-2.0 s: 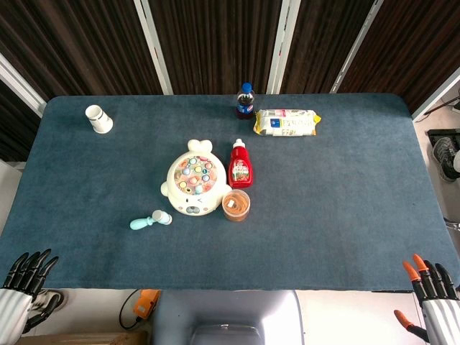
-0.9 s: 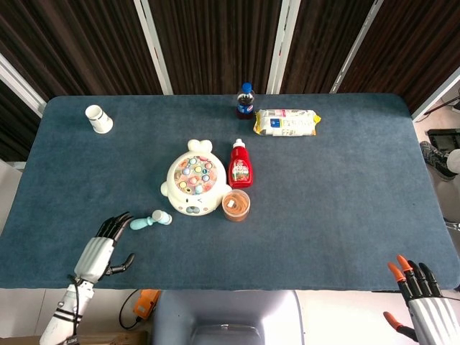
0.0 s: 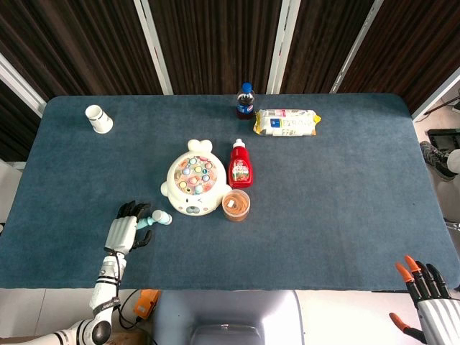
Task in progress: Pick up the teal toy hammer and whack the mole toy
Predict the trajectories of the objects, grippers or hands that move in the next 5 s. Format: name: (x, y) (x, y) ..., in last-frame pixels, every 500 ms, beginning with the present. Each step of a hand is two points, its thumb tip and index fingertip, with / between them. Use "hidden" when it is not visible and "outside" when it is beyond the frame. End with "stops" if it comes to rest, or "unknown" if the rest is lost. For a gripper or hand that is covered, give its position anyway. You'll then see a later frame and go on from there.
teal toy hammer: (152, 220) (152, 220) (152, 220) (152, 220) (153, 220) (154, 222) (152, 220) (151, 211) (149, 193) (166, 179) (185, 177)
left robot hand: (150, 231)/(151, 205) (154, 226)/(155, 204) (157, 224)/(156, 206) (156, 224)/(154, 208) (157, 224)/(154, 208) (157, 225)/(154, 210) (156, 223)/(150, 209) (153, 217)/(144, 201) (151, 200)/(140, 183) (170, 185)/(160, 168) (188, 182)/(181, 166)
right robot hand: (390, 313)/(396, 263) (392, 313)/(397, 262) (392, 312)/(399, 261) (392, 312)/(399, 261) (393, 311)/(401, 261) (394, 312)/(401, 261) (394, 313)/(401, 262) (392, 313)/(399, 262) (390, 313)/(395, 262) (392, 311)/(398, 260) (397, 309)/(405, 258)

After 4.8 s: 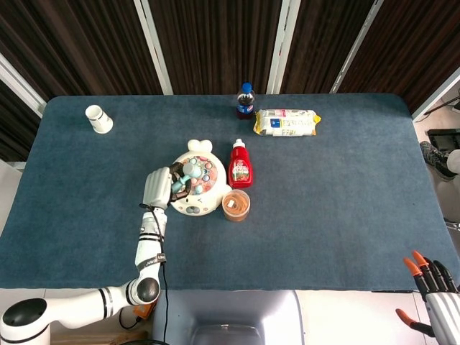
teal toy hammer: (186, 177) (184, 177) (184, 180) (185, 182) (178, 174) (174, 170) (177, 172) (178, 172) (173, 181) (165, 205) (164, 221)
left robot hand: (189, 183)/(182, 166) (186, 182)/(180, 167) (187, 185)/(182, 170) (187, 187)/(183, 172) (180, 180)/(174, 164) (175, 175)/(169, 159) (178, 177)/(173, 162) (179, 177)/(174, 162) (175, 186)/(170, 170) (167, 210)/(164, 194) (165, 226)/(164, 210)
right robot hand: (397, 309)/(404, 258) (399, 309)/(406, 257) (400, 309)/(409, 258) (401, 309)/(410, 258) (403, 309)/(412, 258) (403, 308)/(413, 257) (403, 308)/(413, 257) (403, 309)/(412, 257) (398, 310)/(406, 259) (391, 313)/(396, 261) (389, 314)/(394, 262)

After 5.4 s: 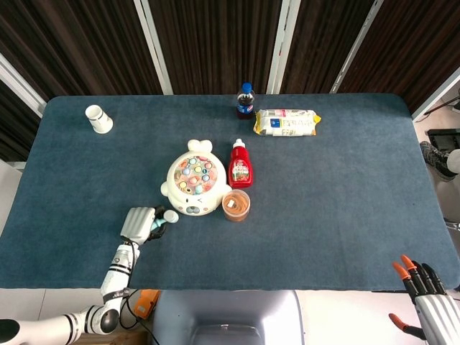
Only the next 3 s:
left robot hand: (165, 225)/(163, 209) (162, 225)/(161, 209) (162, 225)/(165, 206) (163, 226)/(167, 195) (161, 228)/(165, 194) (125, 247)/(128, 212) (79, 271)/(78, 234)

